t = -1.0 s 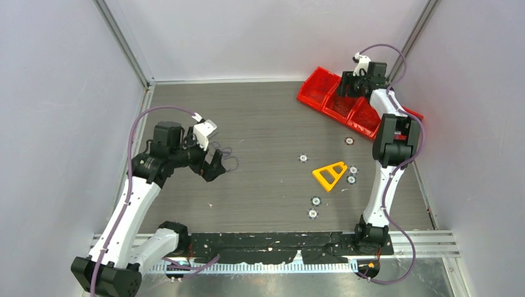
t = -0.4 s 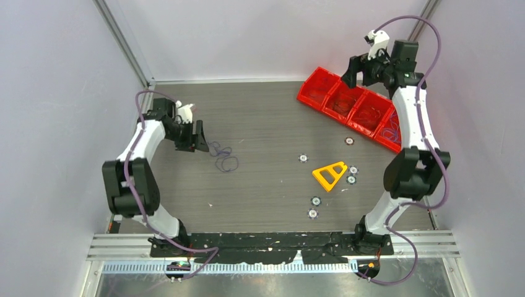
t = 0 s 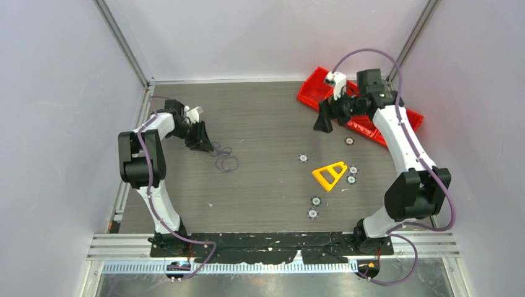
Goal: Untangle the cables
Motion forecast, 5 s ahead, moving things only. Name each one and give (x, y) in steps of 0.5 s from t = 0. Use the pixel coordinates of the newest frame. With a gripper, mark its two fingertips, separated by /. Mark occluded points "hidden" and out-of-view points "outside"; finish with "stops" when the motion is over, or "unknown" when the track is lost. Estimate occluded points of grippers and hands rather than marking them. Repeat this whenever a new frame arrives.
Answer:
thin purple cable: (225, 157) (228, 151) (246, 147) (252, 148) (258, 140) (307, 40) (324, 53) (319, 80) (317, 89) stops
robot's left gripper: (209, 150)/(213, 149) (218, 136)/(218, 136) (231, 121)/(231, 121) (237, 117)/(238, 117) (223, 102)/(234, 119) (215, 111)/(230, 122) (210, 120)/(226, 130) (206, 128)/(223, 136) (203, 135)/(221, 143) (204, 135)/(221, 142) (195, 131)/(215, 136)
robot's right gripper: (315, 127)/(330, 117) (303, 129)/(316, 119) (275, 123)/(283, 105) (241, 133)/(243, 109) (251, 98)/(251, 97) (307, 9)/(307, 9) (323, 29)/(324, 28) (318, 61)/(318, 61) (314, 80)/(322, 76) (311, 72)/(329, 62) (325, 83)/(343, 77)

